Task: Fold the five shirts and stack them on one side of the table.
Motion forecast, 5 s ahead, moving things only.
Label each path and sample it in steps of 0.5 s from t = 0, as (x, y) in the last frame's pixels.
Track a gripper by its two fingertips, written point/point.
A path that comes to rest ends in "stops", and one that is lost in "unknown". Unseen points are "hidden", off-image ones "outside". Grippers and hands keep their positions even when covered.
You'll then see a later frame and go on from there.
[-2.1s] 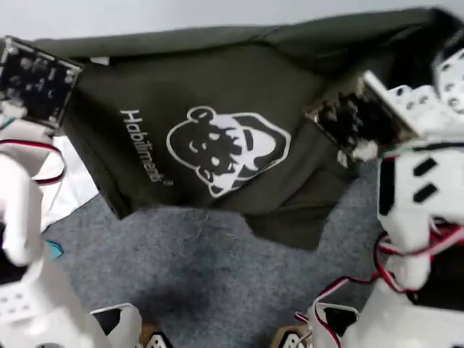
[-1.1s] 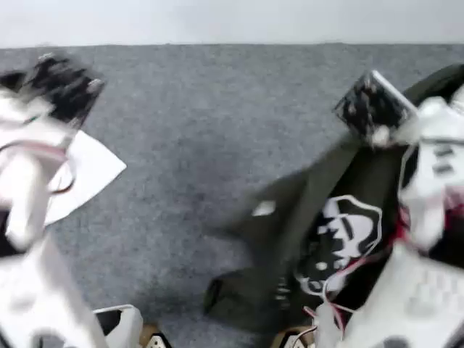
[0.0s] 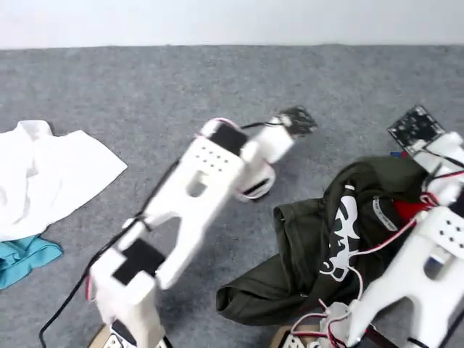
dark olive T-shirt: (341, 241) (342, 241) (341, 241) (338, 240) (338, 240) (337, 240) (320, 207) (322, 106) (276, 149) (257, 165) (256, 162)
left gripper: (262, 174)/(274, 187) (291, 189)/(303, 202) (298, 191)/(310, 203) (280, 177)/(292, 188) (283, 180)/(296, 190) (290, 182)/(294, 185) (264, 93)/(268, 96) (127, 12)/(132, 15) (63, 22)/(68, 26) (63, 33)/(68, 36) (106, 44)/(110, 47)
right gripper: (428, 178)/(424, 182) (432, 183)/(429, 186) (436, 186)/(432, 190) (437, 187)/(434, 191) (437, 187)/(434, 191) (437, 187)/(434, 191) (439, 157)/(435, 161) outside outside outside outside

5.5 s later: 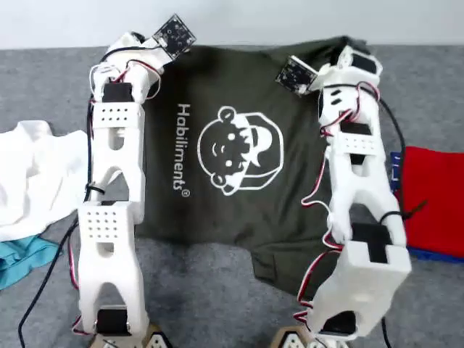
dark olive T-shirt: (255, 159) (257, 180) (252, 201) (251, 207) (250, 210) stops
left gripper: (148, 55)/(152, 58) (151, 83)/(155, 86) (146, 109)/(151, 112) (141, 166)/(145, 169) (137, 194)/(142, 196) (125, 200)/(133, 204) (102, 199)/(116, 207) (117, 167)/(130, 173) (128, 199)/(141, 205) (126, 182)/(140, 189) (179, 191)/(192, 199)
right gripper: (347, 44)/(342, 49) (328, 97)/(324, 102) (320, 175)/(316, 179) (323, 218)/(319, 221) (327, 241)/(322, 243) (334, 242)/(327, 246) (339, 239)/(326, 246) (346, 189)/(331, 196) (344, 189)/(329, 195) (356, 179)/(341, 185) (383, 183)/(368, 187)

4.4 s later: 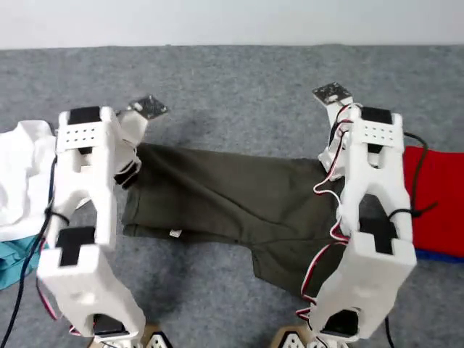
dark olive T-shirt: (252, 210) (252, 210) (252, 210) (252, 210) (252, 210) (249, 207) (246, 203) (241, 197) stops
left gripper: (116, 182)/(130, 189) (167, 183)/(181, 189) (229, 227)/(238, 237) (292, 270)/(296, 284) (305, 283)/(307, 292) (309, 270)/(311, 276) (311, 246)/(314, 251) (305, 202)/(308, 207) (292, 186)/(299, 199) (294, 207)/(299, 222) (243, 193)/(255, 205)
right gripper: (349, 178)/(334, 184) (383, 183)/(368, 187) outside outside outside outside outside outside outside outside outside

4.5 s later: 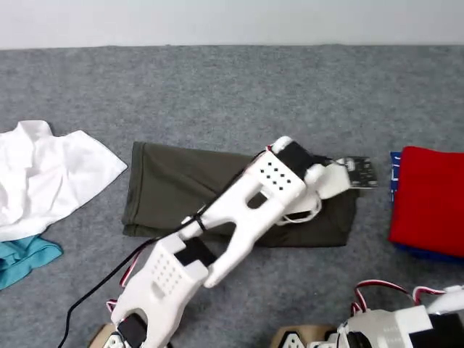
dark olive T-shirt: (241, 197) (241, 197) (241, 197) (241, 197) (241, 197) (238, 197) (241, 197) (255, 196) (280, 192) (287, 194) (294, 196)
left gripper: (294, 207)/(299, 222) (243, 193)/(255, 205) (193, 178)/(210, 189) (142, 164)/(165, 172) (129, 183)/(161, 192) (135, 194)/(147, 198) (145, 193)/(150, 195) (176, 172)/(181, 174) (245, 155)/(249, 158) (277, 162)/(285, 169) (309, 168)/(320, 179)

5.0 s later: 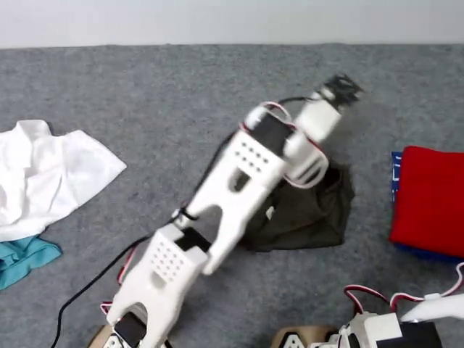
dark olive T-shirt: (294, 196) (294, 201) (293, 205) (292, 209) (292, 209) (292, 209) (292, 209) (292, 208) (293, 207) (293, 206) (295, 203)
left gripper: (309, 168)/(320, 179) (301, 177)/(312, 189) (293, 187)/(303, 198) (286, 196)/(295, 207) (259, 227)/(269, 239) (231, 196)/(243, 206) (152, 159)/(168, 165) (119, 166)/(136, 170) (87, 173)/(104, 174) (61, 179)/(78, 178) (61, 179)/(78, 178)
right gripper: outside outside outside outside outside outside (448, 210)/(435, 210) (411, 198)/(396, 200) (373, 186)/(358, 190) (344, 177)/(328, 182) (348, 179)/(332, 183)

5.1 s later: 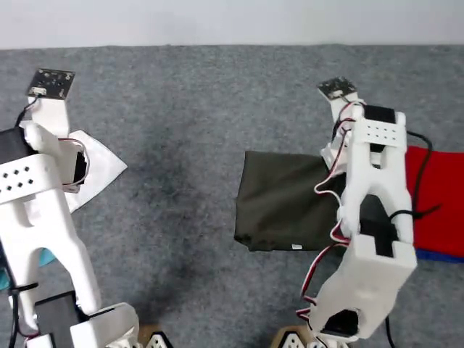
dark olive T-shirt: (296, 202) (296, 202) (296, 202) (296, 202) (297, 202) (302, 200) (304, 175) (299, 164) stops
left gripper: (61, 179)/(78, 178) (61, 179)/(78, 178) (61, 179)/(78, 178) (61, 179)/(78, 178) (61, 179)/(78, 178) (61, 179)/(78, 178) (66, 185)/(83, 186) stops
right gripper: (349, 179)/(333, 183) (353, 176)/(335, 180) (357, 173)/(338, 176) (355, 187)/(329, 191) (352, 204)/(317, 210) (334, 204)/(327, 207) (330, 154)/(324, 158) (334, 130)/(312, 141) (334, 148)/(306, 151) (335, 163)/(306, 165) (336, 177)/(306, 180)

